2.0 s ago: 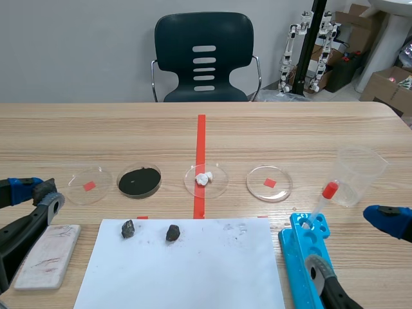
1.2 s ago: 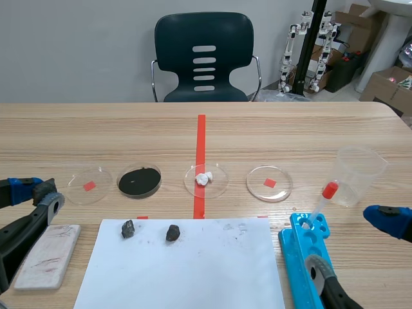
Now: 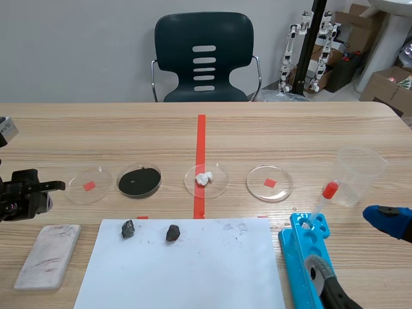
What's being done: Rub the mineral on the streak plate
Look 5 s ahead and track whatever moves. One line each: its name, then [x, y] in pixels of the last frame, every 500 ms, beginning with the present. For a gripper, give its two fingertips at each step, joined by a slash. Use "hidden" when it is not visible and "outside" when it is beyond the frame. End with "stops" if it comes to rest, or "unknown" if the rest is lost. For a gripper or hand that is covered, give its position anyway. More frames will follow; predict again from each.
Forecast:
robot's left gripper: [35, 206]/[44, 204] [44, 222]/[53, 221] [47, 230]/[57, 229] [59, 234]/[68, 233] [45, 235]/[55, 235] [61, 237]/[69, 236] [49, 237]/[59, 237] [55, 236]/[64, 236] [58, 235]/[67, 234] [48, 233]/[57, 233] [64, 230]/[72, 229]

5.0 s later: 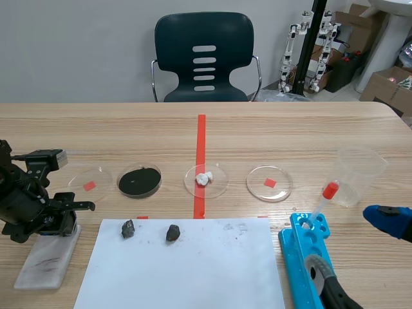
dark mineral rock: hidden hidden hidden hidden hidden hidden [35, 157] [59, 178] stops
robot's left gripper: [64, 230]/[72, 229] [42, 231]/[51, 232] [64, 232]/[73, 231] [46, 231]/[55, 231] [31, 203]/[41, 204] outside [48, 160]/[59, 164] [56, 180]/[66, 184] stops

